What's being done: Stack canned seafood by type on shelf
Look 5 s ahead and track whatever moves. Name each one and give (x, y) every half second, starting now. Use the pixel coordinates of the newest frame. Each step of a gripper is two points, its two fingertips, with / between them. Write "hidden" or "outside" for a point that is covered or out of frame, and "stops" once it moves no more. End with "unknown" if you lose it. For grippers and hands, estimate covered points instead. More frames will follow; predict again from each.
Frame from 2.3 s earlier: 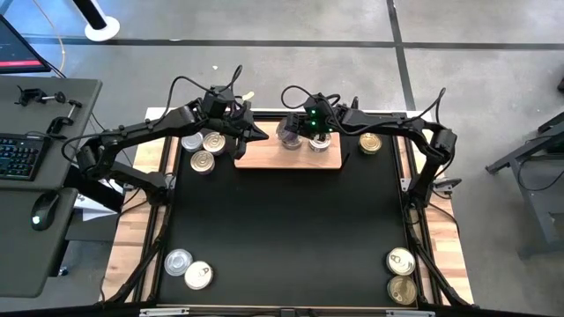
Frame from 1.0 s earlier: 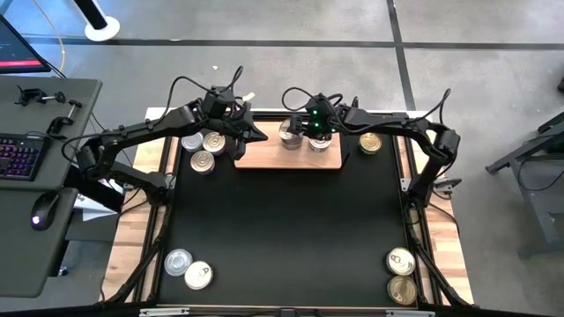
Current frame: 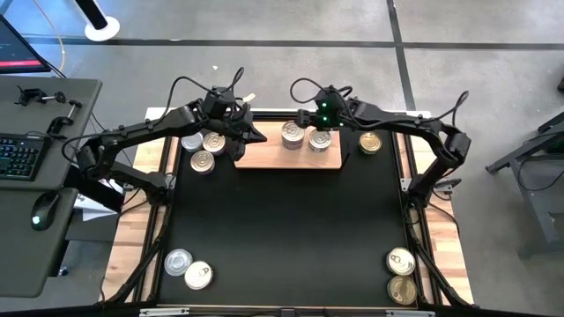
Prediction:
silver can with blue label: (203, 163) (203, 163) (203, 163) hidden hidden hidden (245, 208) (268, 211) (279, 211) stops
left gripper: (235, 160)/(267, 140) (228, 169)/(258, 153) (209, 180)/(235, 170) (194, 174)/(215, 158) (197, 174)/(213, 158) (205, 186)/(218, 169) (240, 219)/(249, 197) (262, 222)/(268, 199) (270, 222)/(275, 198) (266, 222)/(272, 197) (260, 219)/(267, 195)
right gripper: (297, 122)/(304, 126) (285, 127)/(294, 128) (282, 149)/(289, 139) (305, 157)/(312, 137) (307, 161)/(314, 136) (310, 170)/(316, 146) (317, 204)/(316, 181) (305, 218)/(303, 194) (292, 223)/(291, 198) (281, 223)/(283, 199) (278, 219)/(281, 197)

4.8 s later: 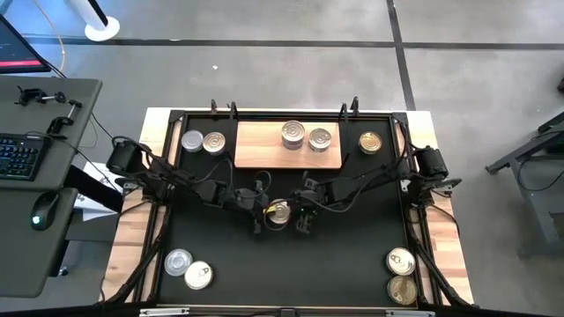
silver can with blue label: (279, 211) (280, 203) (281, 194) (281, 187) (280, 186) (279, 188) (279, 188) (279, 188) hidden hidden hidden
left gripper: (264, 222)/(270, 197) (256, 216)/(264, 191) (248, 209)/(258, 185) (239, 200)/(252, 177) (229, 189)/(244, 172) (225, 187)/(241, 174) stops
right gripper: (279, 223)/(281, 200) (278, 214)/(280, 192) (277, 205)/(280, 184) (275, 197)/(279, 176) (273, 195)/(279, 177) (270, 191)/(286, 183) stops

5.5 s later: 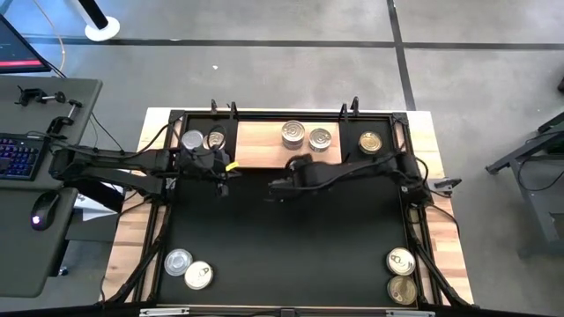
silver can with purple label: (293, 133) (293, 133) (293, 133) (293, 133) (293, 133) (293, 133) (292, 133) (290, 134) (284, 133) stops
silver can: (293, 140) (293, 140) (293, 140) (293, 140) (293, 140) (293, 140) (292, 140) (290, 141) (285, 141) stops
silver can: (320, 140) hidden hidden hidden (320, 140) (319, 140) (317, 140) (314, 142) (309, 141) stops
silver can with blue label: hidden hidden hidden hidden (359, 132) (343, 134) (339, 133) (335, 136) (329, 135) stops
left gripper: (226, 186)/(242, 174) (235, 179)/(250, 173) (248, 178)/(261, 174) (261, 178)/(271, 175) (274, 178)/(281, 175) (274, 186)/(281, 183) (274, 186)/(281, 183) (275, 184)/(283, 181) (277, 177)/(285, 173) (275, 162)/(280, 156) (271, 164)/(277, 157)
right gripper: (283, 187)/(299, 176) (307, 148)/(312, 131) (323, 146)/(328, 129) (340, 144)/(344, 127) (356, 143)/(360, 124) (347, 142)/(350, 128) (343, 141)/(346, 128) (339, 143)/(343, 130) (335, 142)/(338, 130) (330, 138)/(333, 129) (331, 138)/(335, 129)

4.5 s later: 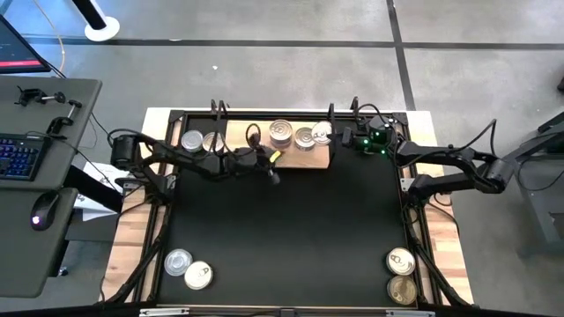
silver can with blue label: (323, 133) (325, 133) (327, 133) (330, 132) (333, 131) (330, 135) (327, 137) (326, 137) (337, 131) (360, 113) (334, 123)
right gripper: (330, 138)/(333, 129) (331, 138)/(335, 129) (333, 138)/(336, 129) (336, 138)/(339, 128) (339, 137)/(342, 128) (336, 141)/(340, 131) (334, 143)/(337, 133) (332, 143)/(336, 133) (343, 138)/(346, 128) (364, 121)/(371, 114) (338, 129)/(343, 122)

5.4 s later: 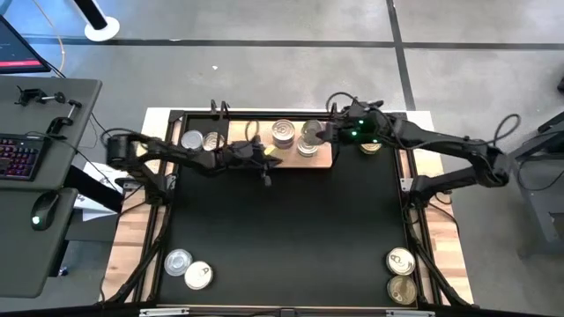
silver can with blue label: (313, 132) (307, 134) (304, 135) (309, 130) (305, 133) (302, 138) stops
left gripper: (277, 164)/(283, 160) (273, 162)/(279, 159) (272, 166)/(279, 163) (273, 166)/(279, 164) (272, 170)/(279, 167) (273, 180)/(279, 178) (272, 180)/(279, 177) (272, 180)/(279, 177) (273, 176)/(279, 174) (274, 173)/(280, 170) (275, 171)/(281, 167)
right gripper: (316, 137)/(320, 129) (304, 133)/(308, 138) (299, 131)/(304, 140) (303, 126)/(308, 137) (300, 129)/(306, 141) (293, 132)/(300, 144) (293, 131)/(300, 144) (293, 129)/(300, 143) (296, 121)/(303, 135) (300, 113)/(307, 128) (303, 107)/(309, 122)

